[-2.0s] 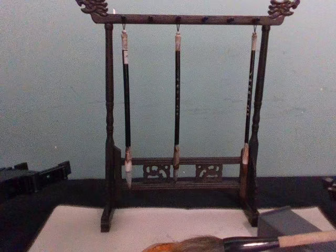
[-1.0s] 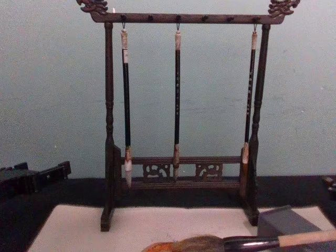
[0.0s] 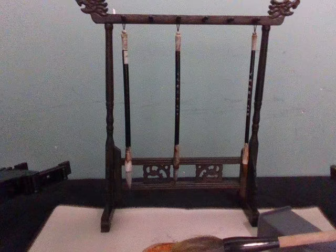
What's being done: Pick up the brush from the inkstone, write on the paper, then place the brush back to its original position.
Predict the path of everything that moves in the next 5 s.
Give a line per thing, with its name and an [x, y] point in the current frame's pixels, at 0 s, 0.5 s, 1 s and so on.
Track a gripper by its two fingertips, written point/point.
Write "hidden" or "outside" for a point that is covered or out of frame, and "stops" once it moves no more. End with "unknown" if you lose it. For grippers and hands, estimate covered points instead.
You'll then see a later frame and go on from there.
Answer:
robot's right gripper: [335, 168]/outside outside outside outside outside outside outside outside outside outside outside

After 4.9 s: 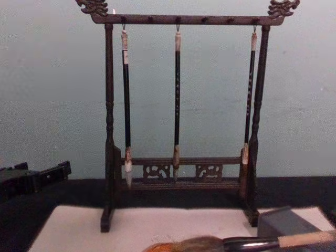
large calligraphy brush with wooden handle: [252, 243] [252, 243] [252, 243] [254, 243] [254, 238] [246, 212] [238, 192] [219, 184] [200, 188] [194, 204] [216, 212]
robot's right gripper: outside outside outside outside outside outside [322, 128]/[326, 133] [282, 105]/[287, 107] [225, 111]/[231, 111] [212, 136]/[218, 135] [237, 156]/[242, 155]

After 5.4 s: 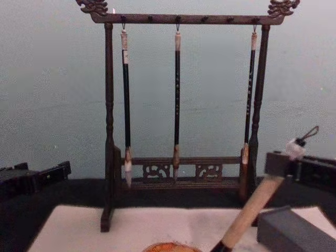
large calligraphy brush with wooden handle: [249, 214] [251, 201] [192, 199] [182, 211] [218, 217] [230, 205] [218, 188] [192, 198] [218, 222] [264, 222] [250, 197]
robot's right gripper: [270, 159]/[275, 157] [282, 138]/[286, 137] [215, 129]/[220, 128] [194, 153]/[200, 151] [237, 169]/[242, 167] [290, 162]/[294, 160] [280, 110]/[285, 109] [217, 140]/[222, 139] [236, 170]/[241, 168] [284, 176]/[289, 174] [311, 116]/[315, 116]

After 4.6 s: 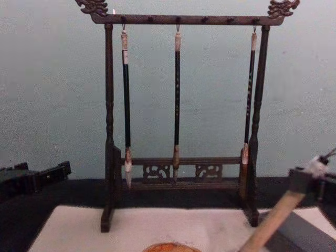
large calligraphy brush with wooden handle: [273, 222] [244, 191] [239, 178] [238, 191] [239, 203] [243, 213] [245, 215] [242, 214] [244, 206] [237, 203] [233, 204]
robot's right gripper: [292, 175]/[296, 174] [310, 104]/[313, 105] [297, 108]/[299, 111] [292, 122]/[295, 125] [289, 143]/[291, 146] [297, 157]/[300, 161] [301, 165]/[304, 168] [297, 164]/[300, 167] [298, 149]/[301, 153] [295, 149]/[298, 153] [290, 148]/[292, 153]

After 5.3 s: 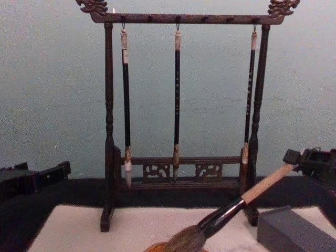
large calligraphy brush with wooden handle: [233, 209] [236, 215] [238, 218] [238, 218] [240, 222] [242, 227] [242, 230] stops
robot's right gripper: [289, 155]/[291, 160] [295, 165]/[297, 170] [297, 174]/[300, 178] [297, 175]/[300, 179] [296, 171]/[305, 186] [297, 179]/[316, 202] [301, 194]/[325, 215] [315, 206]/outside [330, 207]/outside outside [320, 196]/outside

